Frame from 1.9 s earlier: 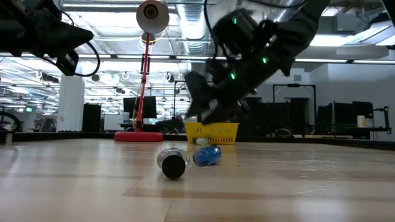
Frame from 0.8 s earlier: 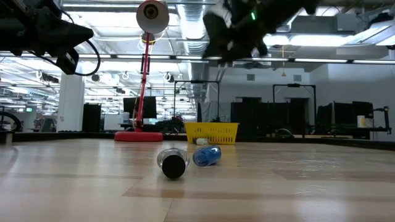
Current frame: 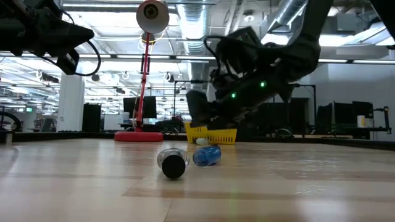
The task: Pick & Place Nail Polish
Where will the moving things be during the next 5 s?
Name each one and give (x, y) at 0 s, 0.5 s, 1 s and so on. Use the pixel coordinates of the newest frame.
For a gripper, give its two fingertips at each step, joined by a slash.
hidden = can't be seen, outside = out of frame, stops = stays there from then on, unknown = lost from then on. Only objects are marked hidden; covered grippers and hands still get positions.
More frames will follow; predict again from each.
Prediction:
pale green nail polish bottle: (201, 141) (196, 141) (192, 141) (188, 141) (192, 91) (211, 109) hidden hidden hidden hidden hidden
robot's right gripper: (191, 126)/(207, 129) (187, 144)/(203, 147) (193, 148)/(200, 149) (189, 144)/(194, 145) (191, 93)/(196, 95) (215, 106)/(219, 107) (224, 127)/(228, 127) (219, 122)/(229, 123) (204, 61)/(210, 67) (216, 59)/(201, 63) (214, 122)/(184, 119)

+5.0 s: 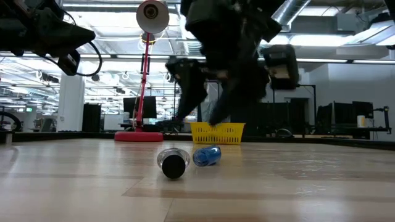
blue nail polish bottle: (207, 155) (207, 156) (207, 156) (204, 154) (186, 97) (196, 91) (213, 101) (210, 113) hidden hidden hidden
robot's right gripper: (214, 122)/(184, 119) (222, 142)/(192, 138) (225, 164)/(200, 160) (219, 163)/(213, 162) (194, 103)/(192, 104) (201, 67)/(201, 68) (222, 95)/(223, 95) (214, 115)/(215, 115) (210, 117)/(211, 117) (203, 107)/(209, 108) (182, 75)/(193, 82)

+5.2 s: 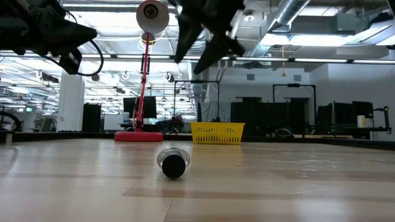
clear nail polish bottle with black cap: (173, 163) (173, 163) (173, 163) (173, 163) (182, 162) (181, 162) (189, 149) (187, 111) (188, 75) (200, 88) (204, 95)
robot's right gripper: (178, 66)/(195, 76) (177, 90)/(206, 104) (168, 122)/(208, 130) (165, 138)/(212, 144) (169, 168)/(215, 170) (192, 170)/(210, 170) (207, 171)/(217, 171) (206, 114)/(211, 115) (199, 76)/(202, 76) (208, 93)/(210, 93) (209, 97)/(212, 97)

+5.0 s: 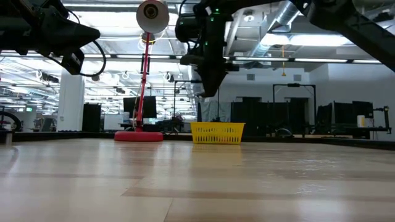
robot's right gripper: (209, 97)/(212, 97) (208, 97)/(213, 97) (209, 12)/(213, 16) outside outside (324, 5)/(324, 5) (324, 36)/(324, 36) (323, 44)/(323, 44) stops

